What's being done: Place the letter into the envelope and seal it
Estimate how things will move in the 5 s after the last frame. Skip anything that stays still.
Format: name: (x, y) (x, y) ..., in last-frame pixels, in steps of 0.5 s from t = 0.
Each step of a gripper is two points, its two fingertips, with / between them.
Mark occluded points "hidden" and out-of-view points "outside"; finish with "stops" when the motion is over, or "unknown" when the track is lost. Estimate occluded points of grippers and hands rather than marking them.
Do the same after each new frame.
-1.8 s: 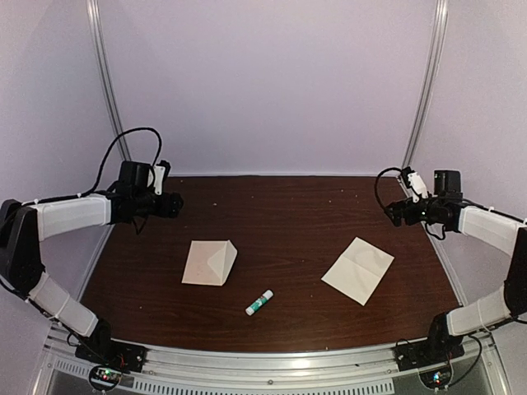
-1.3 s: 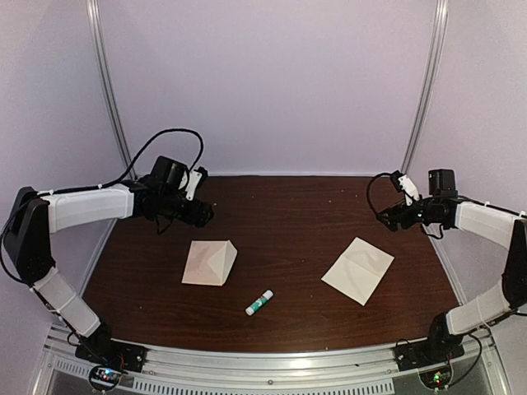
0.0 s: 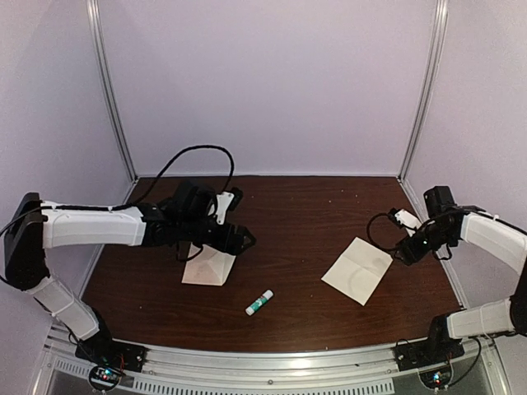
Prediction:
cream letter sheet: (358, 271) (358, 271) (358, 271) (339, 270) (318, 271) stops
robot's left gripper: (234, 234)/(255, 242) (279, 242)/(297, 248) (284, 249)/(301, 254) (286, 254)/(301, 259) (279, 261)/(295, 264) (283, 267)/(297, 267) (290, 262)/(305, 261) (294, 261)/(307, 256) (295, 263)/(306, 253) (296, 265)/(305, 255) (303, 259)/(308, 252)
robot's right gripper: (392, 256)/(405, 245) (395, 268)/(406, 256) (387, 267)/(397, 256) (360, 263)/(368, 250) (343, 260)/(350, 247) (343, 259)/(350, 247) (341, 272)/(346, 261) stops

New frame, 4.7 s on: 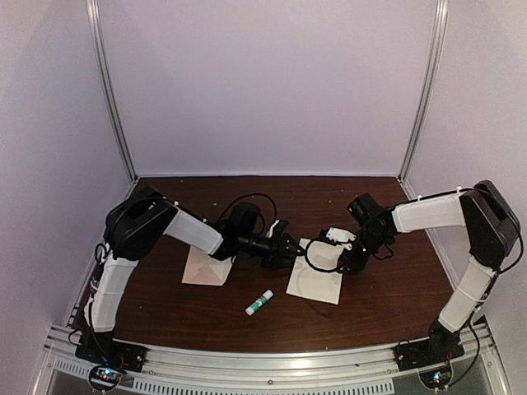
cream letter sheet: (317, 271) (317, 268) (317, 268) (311, 246) (302, 236) (294, 238) (291, 244) (295, 245) (296, 252) (304, 248) (306, 248)
robot's left gripper: (298, 263)/(305, 254) (306, 256)/(309, 251) (306, 255)/(308, 254) (307, 231)/(308, 231) (294, 224)/(294, 224) (283, 231)/(283, 232) (282, 236)/(282, 236) (281, 236)/(282, 237) (262, 248)/(261, 257) (265, 240)/(265, 249) (268, 237)/(269, 254)
robot's right gripper: (337, 271)/(343, 261) (337, 272)/(342, 261) (347, 259)/(353, 249) (366, 225)/(373, 217) (352, 199)/(356, 191) (326, 224)/(326, 214) (318, 228)/(316, 220) (317, 235)/(317, 235) (322, 238)/(322, 238) (323, 240)/(323, 240) (321, 243)/(321, 243)

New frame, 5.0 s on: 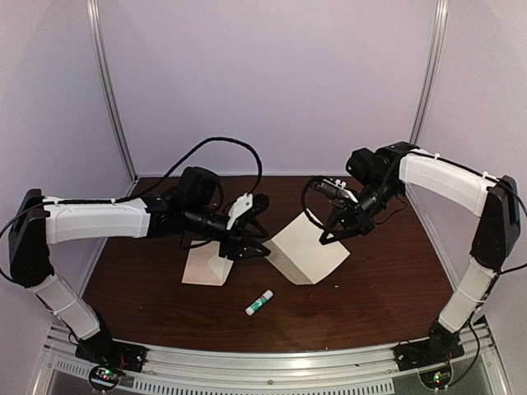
cream letter sheet: (306, 249) (304, 253) (297, 256) (287, 252) (288, 239) (287, 242) (286, 243) (285, 243) (284, 246) (280, 246) (279, 247)
robot's left gripper: (268, 237)/(269, 254) (275, 251)/(275, 261) (274, 262)/(273, 263) (277, 254)/(277, 254) (281, 237)/(281, 237) (282, 232)/(282, 233) (281, 234)/(281, 234) (277, 232)/(278, 238) (255, 213)/(263, 236) (274, 228)/(276, 237) (278, 237)/(278, 237)
robot's right gripper: (321, 243)/(321, 243) (322, 245)/(321, 245) (321, 244)/(321, 244) (329, 204)/(332, 193) (313, 230)/(313, 213) (301, 246)/(301, 230) (300, 241)/(300, 236) (298, 242)/(298, 241) (298, 246)/(298, 245) stops

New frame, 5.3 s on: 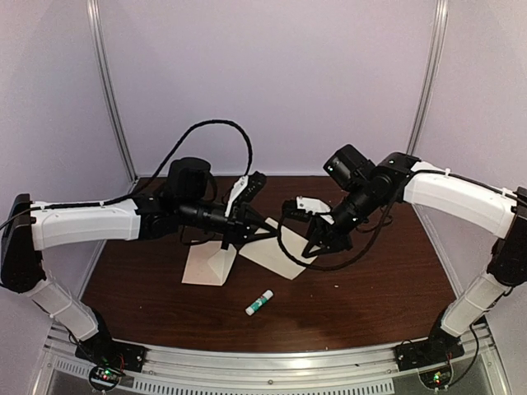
cream letter sheet: (279, 248) (280, 245) (282, 247) (284, 248) (283, 211) (281, 183) (280, 164) (282, 172) (285, 211) (279, 247) (277, 250)
robot's left gripper: (276, 232)/(276, 233) (274, 229)/(275, 238) (277, 228)/(277, 234) (279, 232)/(280, 233) (271, 196)/(272, 197) (259, 155)/(259, 155) (256, 156)/(257, 156) (256, 157)/(258, 159) (234, 164)/(243, 174) (257, 221)/(261, 233) (264, 237)/(265, 243)
robot's right gripper: (304, 255)/(304, 249) (307, 251)/(307, 250) (310, 251)/(310, 251) (312, 252)/(312, 250) (347, 180)/(348, 171) (325, 180)/(322, 174) (314, 166)/(311, 164) (313, 165)/(313, 165) (315, 208)/(315, 208) (306, 234)/(306, 234) (303, 238)/(302, 238)

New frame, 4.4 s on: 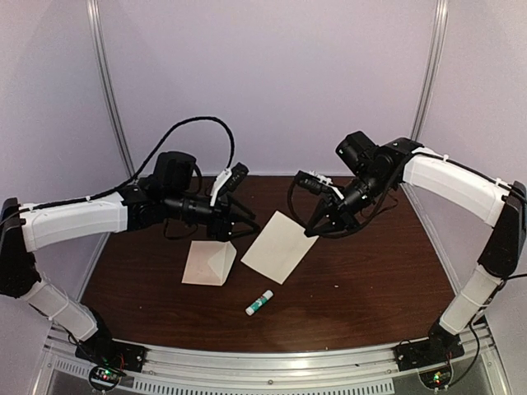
cream letter sheet: (279, 247) (277, 250) (275, 253) (278, 249) (282, 223) (284, 206) (285, 203) (286, 201) (290, 198) (300, 195) (322, 209)
robot's left gripper: (255, 218)/(259, 230) (264, 235)/(265, 242) (264, 246)/(265, 249) (265, 249)/(265, 249) (272, 223)/(272, 223) (270, 194)/(270, 194) (271, 195)/(271, 195) (273, 199)/(273, 199) (273, 197)/(273, 197) (262, 195)/(269, 197) (179, 252)/(199, 254)
robot's right gripper: (307, 234)/(307, 234) (303, 238)/(303, 238) (299, 239)/(299, 239) (299, 239)/(299, 239) (320, 200)/(320, 194) (311, 199)/(310, 192) (303, 197)/(301, 194) (300, 192)/(299, 190) (299, 192)/(299, 192) (308, 192)/(308, 192) (338, 206)/(338, 206)

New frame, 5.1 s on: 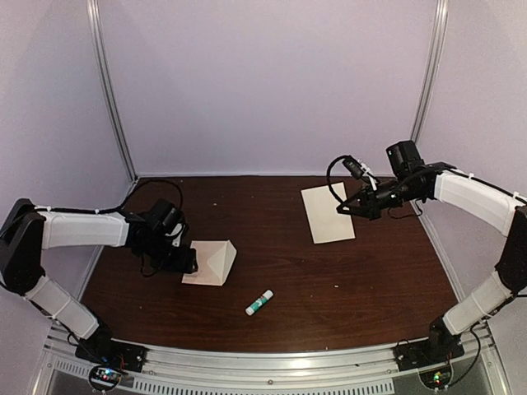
cream letter sheet: (328, 213) (328, 213) (328, 213) (330, 215) (333, 218) (333, 219) (332, 215) (328, 204) (310, 193) (294, 214) (279, 232)
pale pink envelope: (208, 263) (218, 258) (228, 254) (230, 253) (230, 253) (231, 254) (238, 248) (249, 232) (259, 243) (270, 249) (281, 254)
robot's left gripper: (176, 267)/(197, 268) (187, 274)/(207, 270) (237, 275)/(254, 277) (223, 208)/(235, 217) (230, 220)/(236, 233) (242, 227)/(243, 234) (243, 235)/(243, 235) (243, 217)/(243, 217) (253, 214)/(253, 214) (263, 215)/(263, 215) (276, 229)/(276, 229)
robot's right gripper: (338, 210)/(338, 210) (339, 210)/(339, 210) (339, 210)/(339, 210) (342, 209)/(342, 209) (344, 217)/(344, 217) (344, 216)/(344, 216) (343, 218)/(343, 218) (343, 218)/(343, 218) (321, 187)/(321, 187) (294, 217)/(294, 217) (285, 225)/(285, 225)

